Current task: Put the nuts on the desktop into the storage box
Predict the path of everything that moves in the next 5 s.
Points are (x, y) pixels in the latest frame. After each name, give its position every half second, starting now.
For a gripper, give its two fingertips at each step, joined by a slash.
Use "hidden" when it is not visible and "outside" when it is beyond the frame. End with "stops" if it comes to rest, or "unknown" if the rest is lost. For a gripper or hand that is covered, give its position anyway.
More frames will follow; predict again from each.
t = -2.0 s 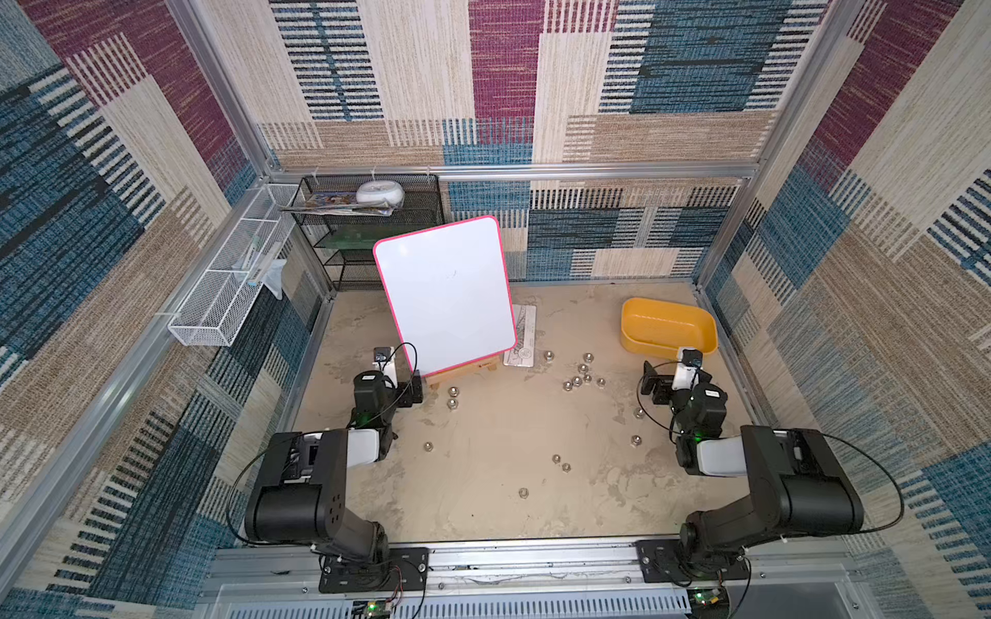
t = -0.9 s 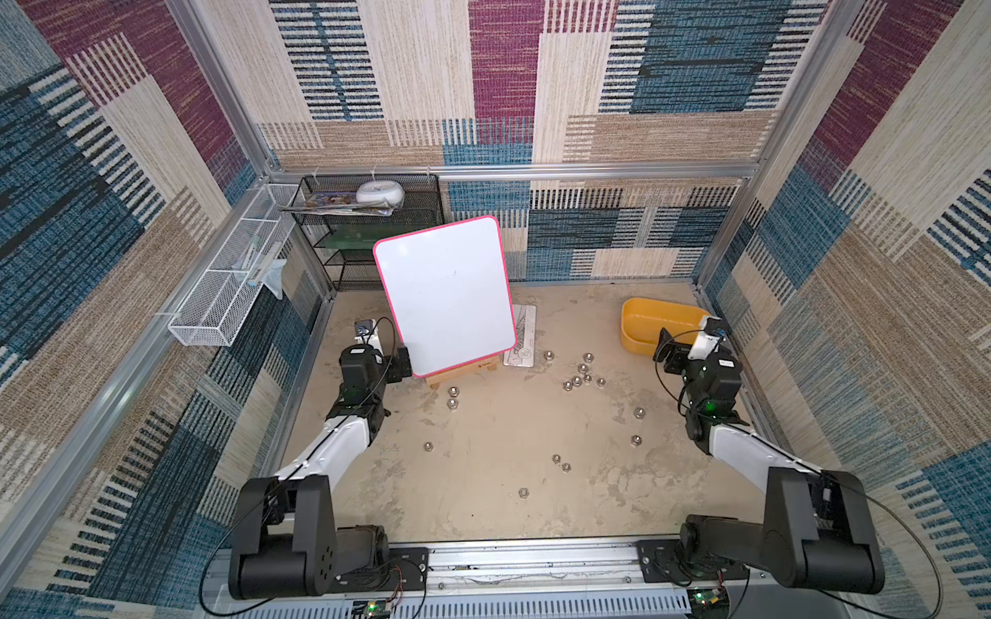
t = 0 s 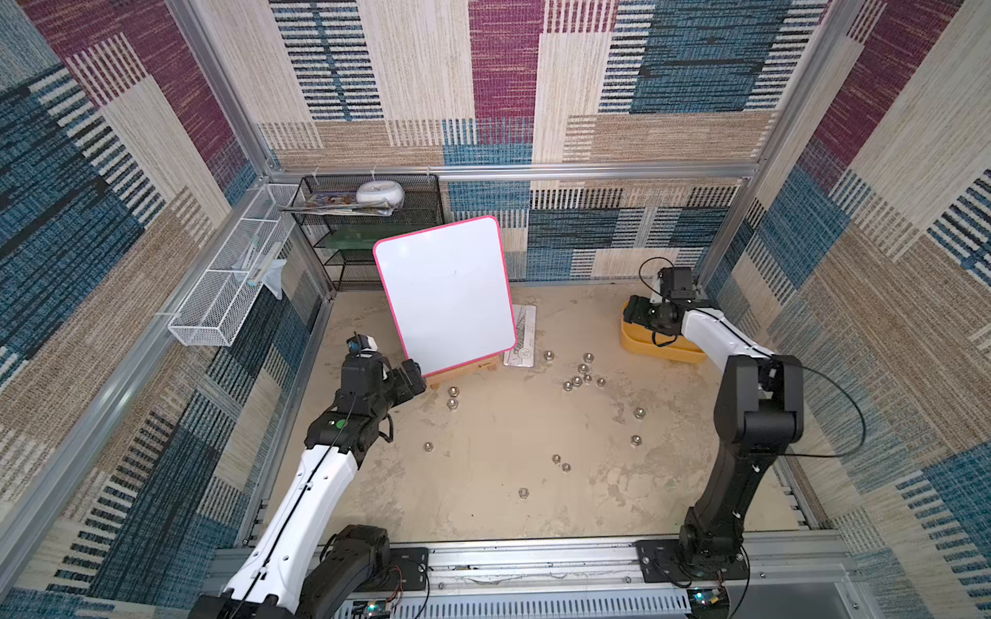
yellow storage box: (667, 333) (660, 337) (637, 354) (620, 369) (606, 379) (618, 380) (618, 367) (616, 359) stops
silver nut: (588, 357) (588, 357) hidden hidden hidden hidden hidden (557, 362) stops
silver nut: (584, 368) (584, 368) (584, 368) hidden hidden (548, 371) stops
silver nut: (587, 378) (587, 378) (587, 378) hidden hidden (550, 381) stops
silver nut: (576, 381) (576, 381) (575, 381) (565, 382) hidden (548, 387) stops
silver nut: (568, 385) (568, 385) (568, 386) (561, 390) hidden (551, 396) stops
silver nut: (601, 381) (601, 381) (598, 383) (575, 394) (554, 405) stops
robot's left gripper: (379, 384)/(418, 366) (400, 378)/(440, 367) (409, 377)/(450, 369) (407, 381)/(449, 373) (404, 383)/(447, 375) (402, 387)/(445, 380) (402, 387)/(445, 380) (410, 383)/(452, 376) (466, 387)/(504, 388) (488, 404)/(526, 406) (492, 407)/(530, 412)
robot's right gripper: (624, 312)/(650, 320) (600, 337)/(619, 341) (582, 368)/(602, 372) (556, 378)/(575, 381) (541, 392)/(560, 395) (564, 380)/(572, 381) (566, 367)/(571, 367) (565, 346)/(582, 347) (610, 384)/(635, 390) (635, 418)/(658, 426) (631, 415)/(648, 422)

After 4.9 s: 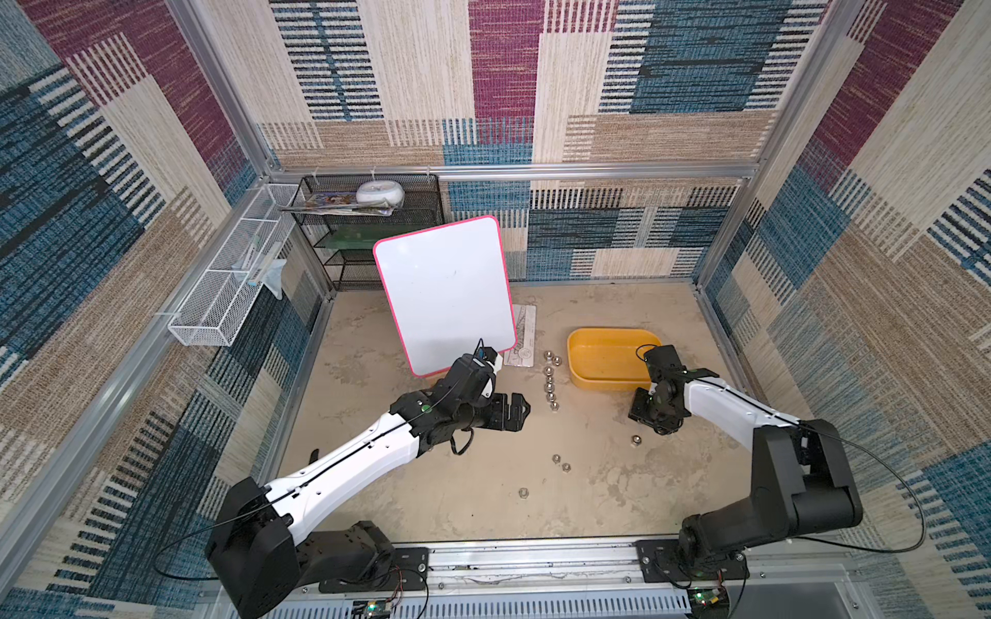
robot's right gripper: (632, 416)/(651, 424) (633, 416)/(645, 422) (644, 388)/(655, 393) (644, 352)/(654, 356) (634, 351)/(644, 355) (630, 346)/(646, 352) (641, 365)/(659, 372) (628, 429)/(648, 437) (625, 441)/(644, 448) (628, 439)/(642, 444) (627, 437)/(637, 440)

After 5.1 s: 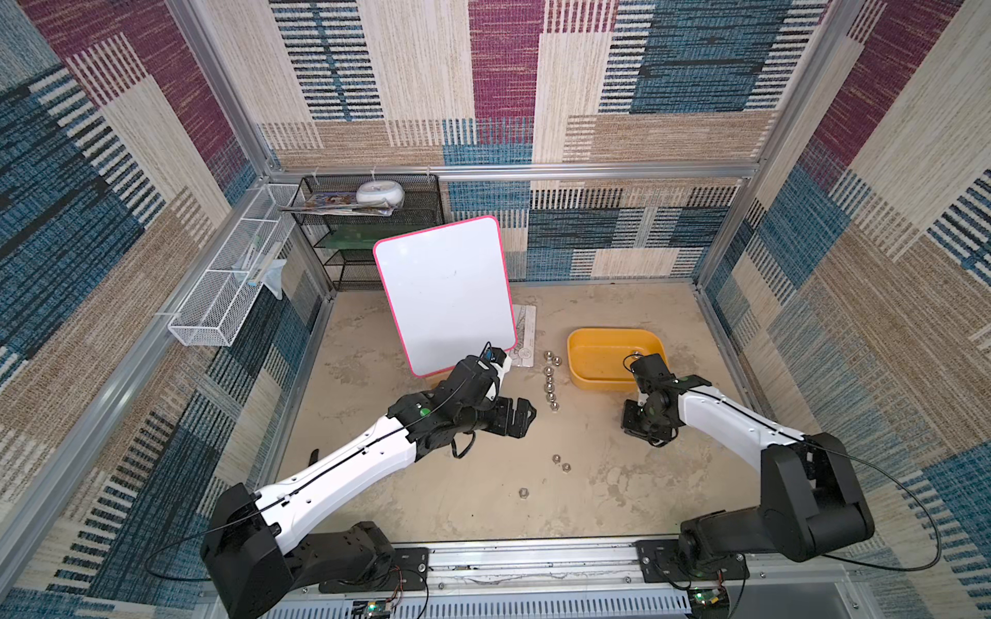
robot's left gripper: (496, 405)/(535, 414) (488, 398)/(528, 406) (486, 396)/(526, 403) (487, 395)/(528, 402) (487, 394)/(528, 402) (469, 397)/(511, 402) (451, 398)/(494, 398) stops
robot's right gripper: (627, 430)/(637, 433) (632, 368)/(641, 370) (626, 355)/(635, 357) (623, 355)/(632, 357) (621, 344)/(636, 348) (582, 345)/(598, 346) (539, 341)/(554, 339) (537, 350)/(553, 348) (539, 355)/(556, 352) stops

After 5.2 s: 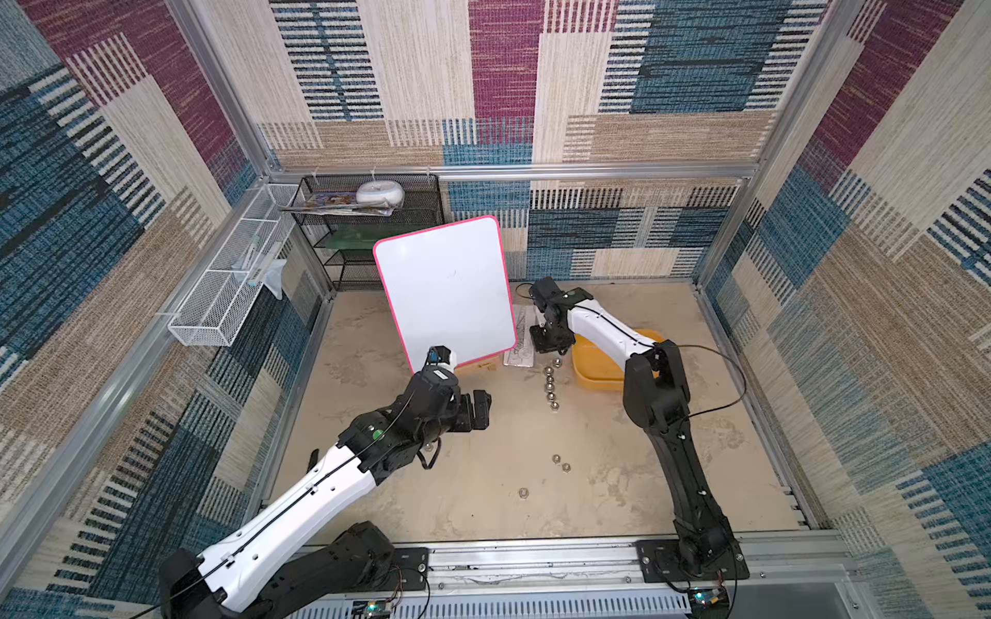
robot's left gripper: (447, 399)/(490, 398) (465, 393)/(506, 395) (482, 387)/(522, 390) (485, 385)/(524, 389) (485, 386)/(524, 389) (476, 391)/(516, 392) (457, 400)/(499, 400) stops
robot's right gripper: (541, 349)/(550, 347) (566, 329)/(576, 328) (611, 346)/(621, 347) (614, 351)/(624, 353) (613, 348)/(627, 349) (589, 331)/(603, 332) (549, 346)/(564, 344) (549, 359)/(562, 357) stops

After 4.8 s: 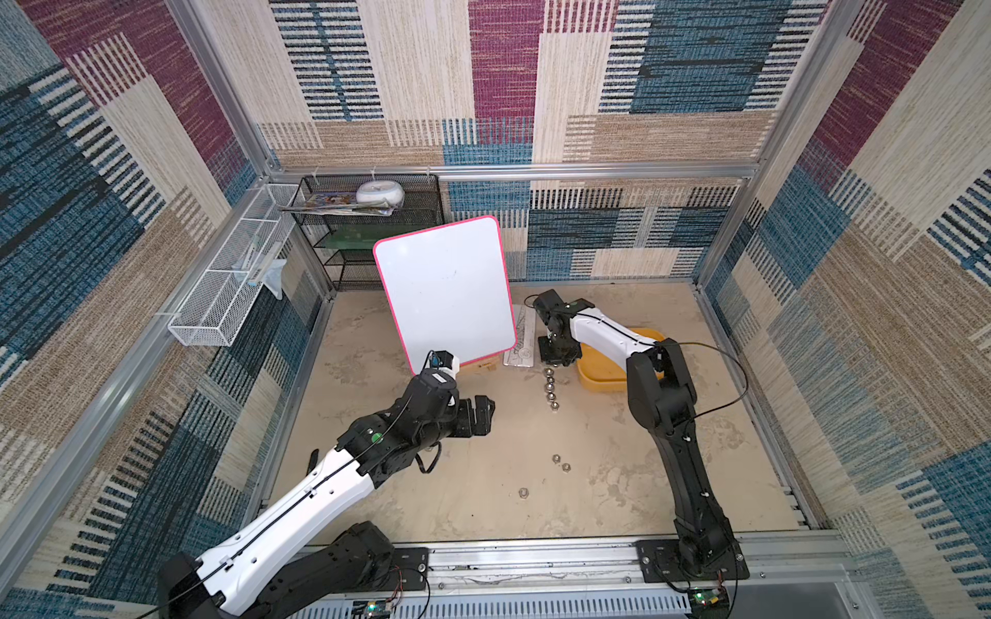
robot's left gripper: (452, 406)/(493, 405) (459, 402)/(500, 402) (474, 393)/(514, 395) (474, 392)/(514, 394) (474, 392)/(514, 393) (475, 388)/(515, 391) (476, 385)/(516, 390) (459, 398)/(500, 403) stops
robot's right gripper: (551, 362)/(560, 361) (558, 338)/(567, 337) (598, 342)/(608, 342) (602, 355)/(611, 356) (602, 350)/(612, 351) (600, 338)/(616, 340) (565, 343)/(582, 343) (539, 361)/(556, 360) (540, 372)/(555, 371) stops

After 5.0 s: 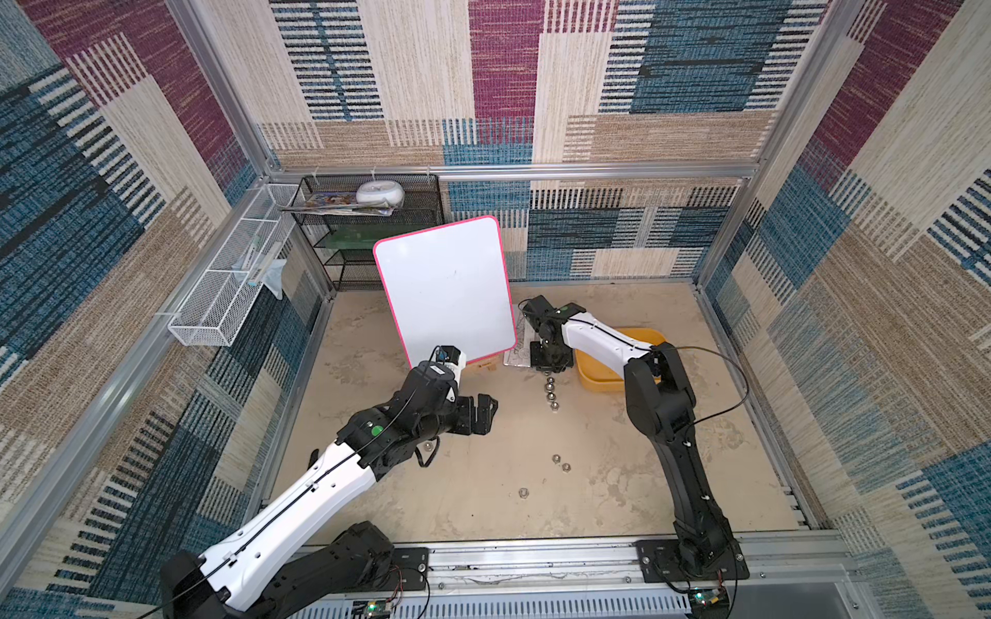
robot's left gripper: (455, 400)/(496, 404) (468, 391)/(509, 396) (480, 385)/(519, 390) (481, 379)/(521, 385) (480, 380)/(520, 385) (473, 380)/(514, 385) (458, 393)/(499, 396) (453, 398)/(494, 400) stops
robot's right gripper: (542, 368)/(552, 368) (558, 338)/(568, 339) (593, 343)/(603, 344) (591, 351)/(601, 352) (588, 351)/(602, 353) (583, 341)/(597, 342) (548, 360)/(563, 360) (542, 383)/(557, 382) (541, 388)/(556, 387) (543, 389)/(554, 388) (542, 380)/(552, 380)

